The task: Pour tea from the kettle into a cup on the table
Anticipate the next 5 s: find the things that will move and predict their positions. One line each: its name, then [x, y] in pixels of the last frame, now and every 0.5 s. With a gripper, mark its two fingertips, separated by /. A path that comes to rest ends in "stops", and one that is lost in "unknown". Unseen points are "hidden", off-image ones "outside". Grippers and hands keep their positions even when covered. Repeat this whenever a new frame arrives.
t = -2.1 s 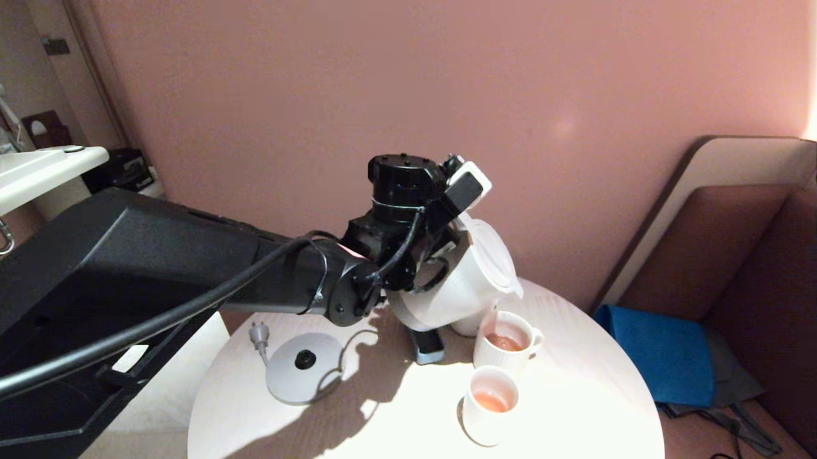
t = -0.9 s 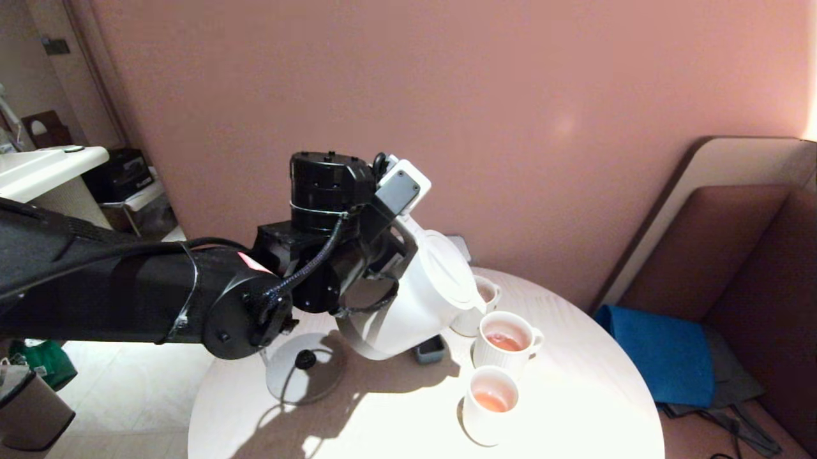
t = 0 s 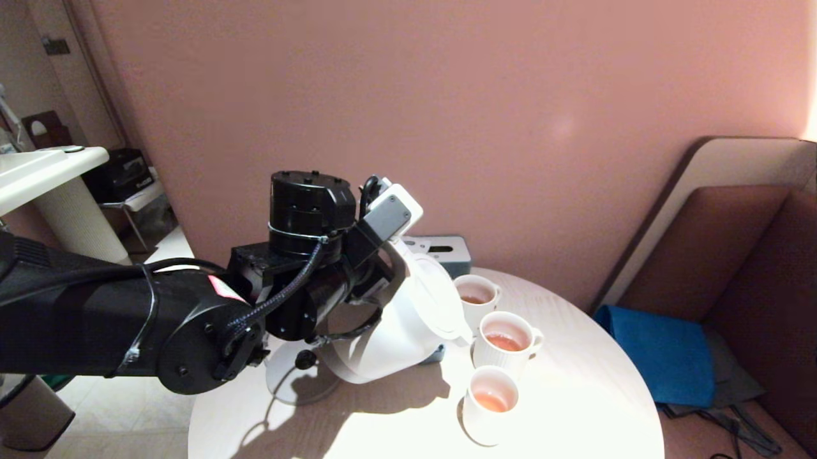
white electric kettle: [389, 310] [405, 315] [408, 314] [411, 306] [413, 299] [414, 293] [418, 291] [420, 289] [421, 292] [423, 295] [424, 305]
robot's left gripper: [371, 220]/[380, 229] [388, 219]/[397, 229] [395, 219]/[403, 229] [402, 204]/[410, 215] [411, 204]/[418, 215] [417, 196]/[423, 208] [424, 193]/[430, 204] [430, 192]/[435, 204] [434, 194]/[439, 207] [436, 196]/[441, 209] [438, 207]/[443, 219]

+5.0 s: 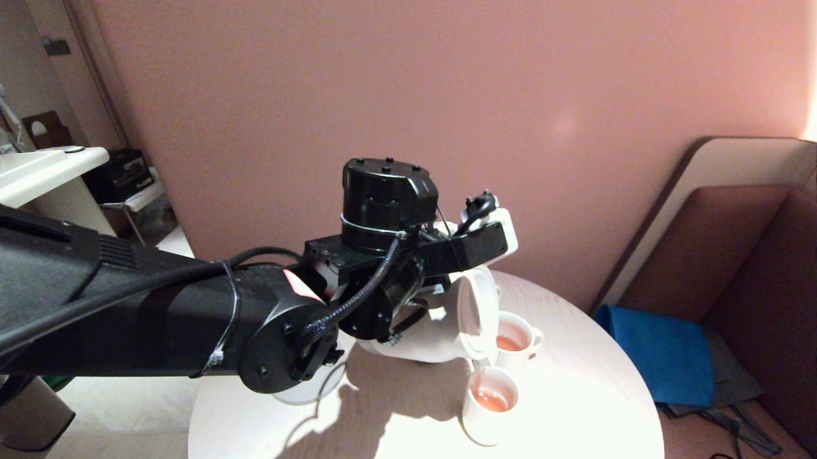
robot's left gripper: [438, 207]/[443, 219] [441, 215]/[445, 228] [445, 220]/[449, 232] [446, 219]/[450, 231] [452, 212]/[455, 225] [454, 213]/[457, 225] [454, 212]/[457, 225] [454, 214]/[457, 226] [459, 203]/[461, 215] stops

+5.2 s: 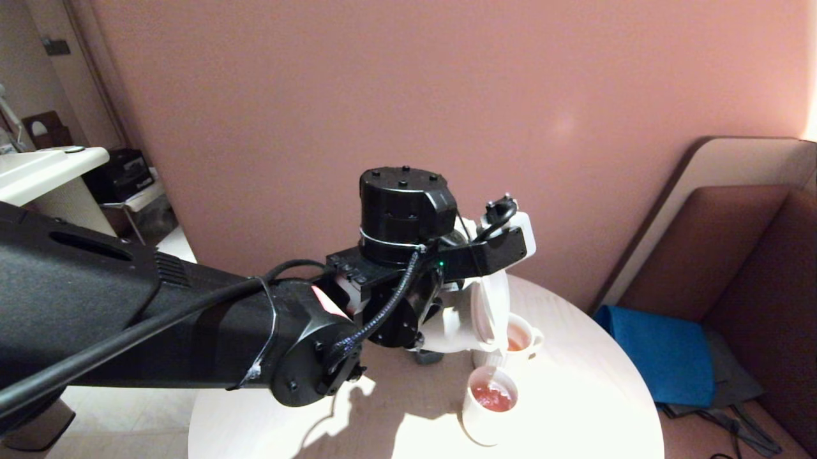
white electric kettle: [433, 297] [438, 317] [416, 296] [356, 284] [301, 283] [299, 303] [299, 312] [300, 318] [300, 324] [297, 328] [295, 332]
robot's left gripper: [449, 202]/[453, 214] [421, 220]/[430, 230] [361, 212]/[373, 217] [287, 217]/[299, 219] [233, 228]/[245, 228] [236, 247]/[247, 246] [241, 270]/[251, 269] [243, 288]/[253, 287] [241, 297]/[251, 297] [232, 296]/[243, 296] [234, 298]/[245, 298]

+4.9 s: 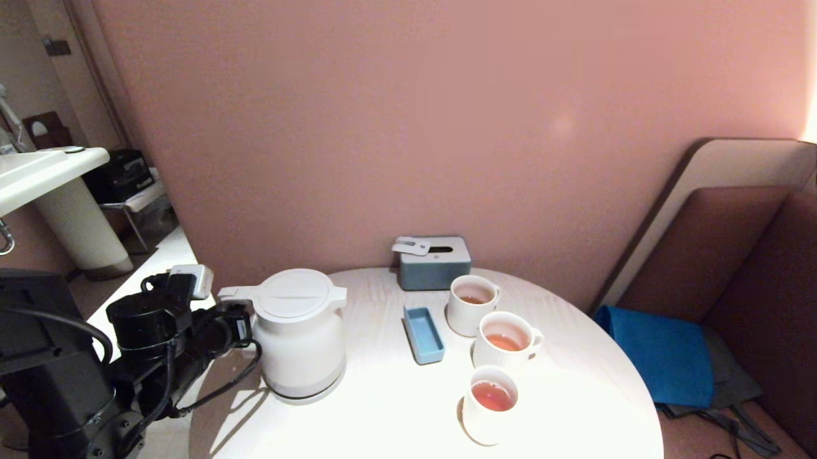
robot's left gripper: [234, 296]/[244, 296] [236, 299]/[246, 299] [234, 306]/[244, 306] [230, 312]/[241, 312] [216, 313]/[252, 314] [200, 322]/[252, 322] [175, 324]/[239, 326] [139, 346]/[214, 351] [28, 376]/[133, 381] outside outside

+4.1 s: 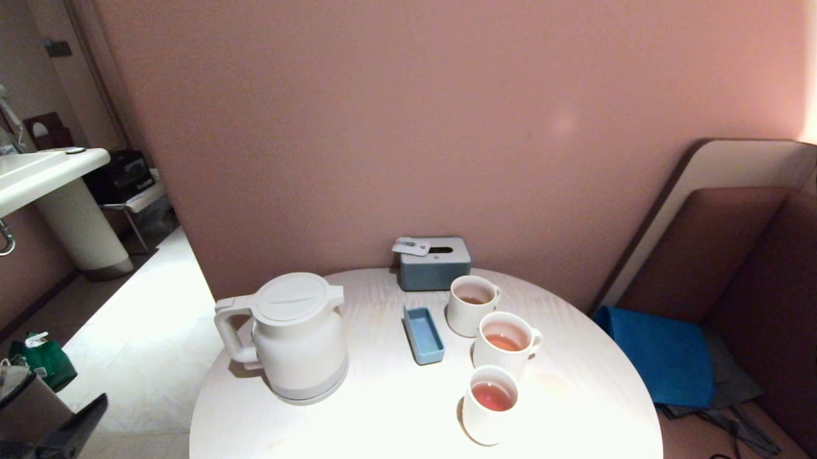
robot's left gripper: outside/[110, 383] outside outside outside outside outside outside outside outside stops

